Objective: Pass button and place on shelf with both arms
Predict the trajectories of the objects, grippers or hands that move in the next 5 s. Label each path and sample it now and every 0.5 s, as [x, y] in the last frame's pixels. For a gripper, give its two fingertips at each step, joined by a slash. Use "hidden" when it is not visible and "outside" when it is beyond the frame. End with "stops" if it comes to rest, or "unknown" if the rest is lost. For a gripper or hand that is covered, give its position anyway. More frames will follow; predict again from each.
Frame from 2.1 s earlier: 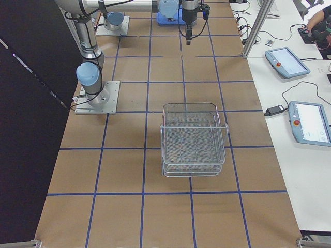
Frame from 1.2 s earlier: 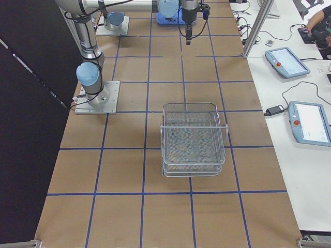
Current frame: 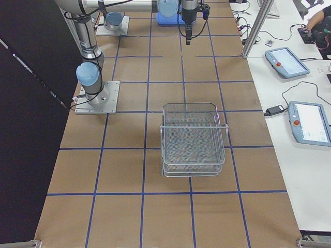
right gripper: [188, 44]/[188, 43] [188, 41]/[188, 39] [187, 37]/[187, 35] [186, 33]/[186, 31] [182, 26]/[182, 24] [182, 21]/[182, 19] [182, 16]/[182, 14] [181, 13]/[181, 10] stops

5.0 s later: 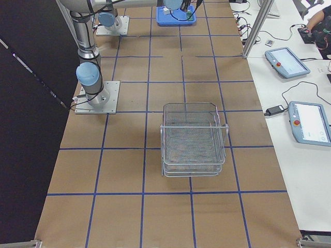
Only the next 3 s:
red-capped push button: hidden hidden hidden [189, 99] [188, 106] [186, 112] [184, 119]
right gripper: [183, 11]/[183, 9] [188, 41]/[188, 39] [193, 71]/[193, 68] [198, 102]/[198, 98] [193, 90]/[193, 87] [188, 76]/[188, 73] [182, 62]/[182, 60]

